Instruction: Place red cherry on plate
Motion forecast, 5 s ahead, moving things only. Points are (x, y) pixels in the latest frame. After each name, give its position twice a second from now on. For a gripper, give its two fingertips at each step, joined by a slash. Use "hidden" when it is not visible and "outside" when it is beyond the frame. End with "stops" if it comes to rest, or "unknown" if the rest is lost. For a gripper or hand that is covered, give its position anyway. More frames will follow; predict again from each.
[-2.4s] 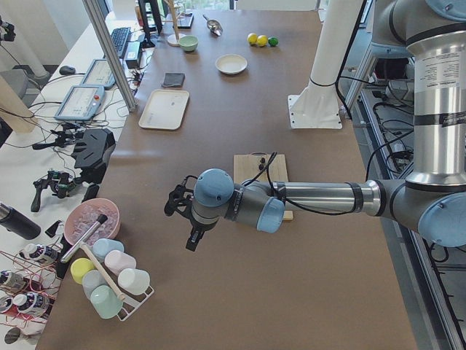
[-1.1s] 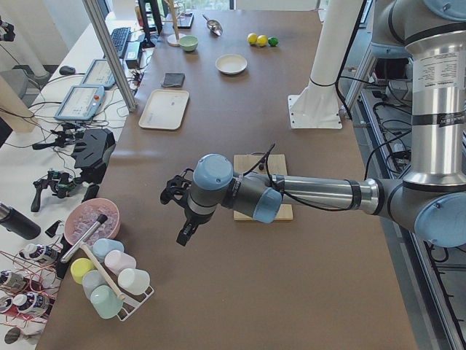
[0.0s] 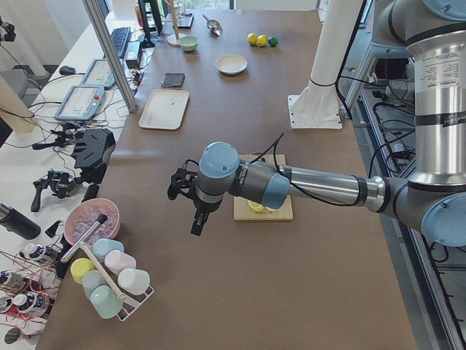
cream round plate: (232, 64) (232, 64) (232, 64) (232, 64) (232, 64) (232, 64) (232, 64) (229, 65) (227, 68) (229, 82) (232, 96)
robot's left gripper: (196, 230)/(206, 205) (200, 232)/(207, 207) (199, 225)/(207, 201) (199, 217)/(206, 193) (199, 208)/(204, 184) (197, 206)/(203, 183) (197, 205)/(203, 182) (197, 203)/(202, 180) (204, 178)/(206, 157) (228, 157)/(226, 139) (254, 154)/(249, 138)
robot's right gripper: outside outside (239, 1)/outside (233, 15)/(235, 11) (228, 44)/(230, 39) (230, 57)/(230, 54) (233, 58)/(233, 55) (234, 57)/(234, 57) (228, 60)/(228, 60) (231, 78)/(231, 78) (237, 90)/(238, 90)

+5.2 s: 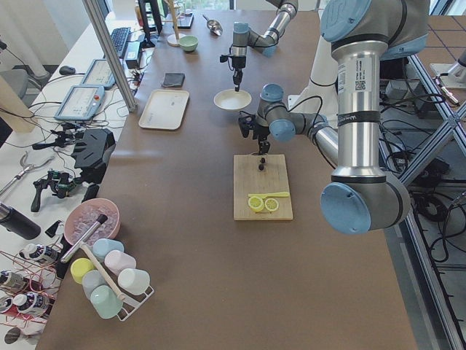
dark red cherry pair: (261, 164) (261, 164) (261, 164) (261, 164) (261, 164) (261, 164) (261, 163) (261, 161) (260, 156) (257, 144) (249, 118)
robot's left gripper: (259, 154)/(254, 139) (261, 161)/(256, 148) (262, 167)/(256, 155) (262, 170)/(255, 158) (262, 172)/(254, 160) (263, 170)/(258, 162) (264, 168)/(261, 163) (264, 167)/(262, 163) (263, 162)/(261, 160) (257, 138)/(256, 135) (247, 103)/(245, 101)
robot's right gripper: (238, 91)/(238, 91) (241, 94)/(241, 94) (240, 95)/(242, 93) (237, 92)/(241, 89) (237, 91)/(241, 88) (237, 91)/(241, 88) (235, 85)/(239, 82) (233, 75)/(238, 72) (232, 74)/(237, 71) (232, 66)/(237, 63) (232, 54)/(236, 51)

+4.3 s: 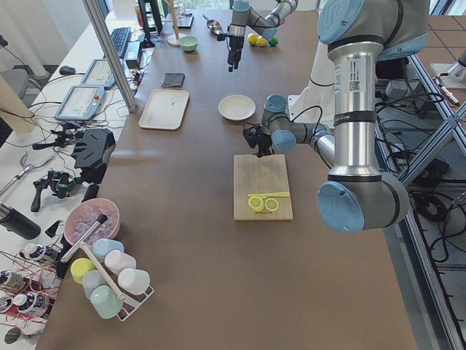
dark red cherry pair: (260, 153) (252, 127) (244, 101) (240, 99) (238, 102) (236, 106) stops
robot's left gripper: (261, 149)/(259, 147) (250, 113)/(249, 111) (241, 98)/(240, 96) (239, 101)/(238, 98) (236, 105)/(232, 92) (211, 117)/(213, 103) (174, 144)/(184, 130) (167, 197)/(182, 178) (183, 230)/(199, 209) (187, 238)/(203, 216) (189, 235)/(204, 213)
robot's right gripper: (233, 71)/(238, 68) (231, 59)/(236, 56) (236, 45)/(240, 42) (240, 38)/(243, 34) (239, 34)/(243, 30) (237, 26)/(239, 23) (235, 19)/(236, 15) (237, 8)/(236, 3) (238, 2)/outside stops

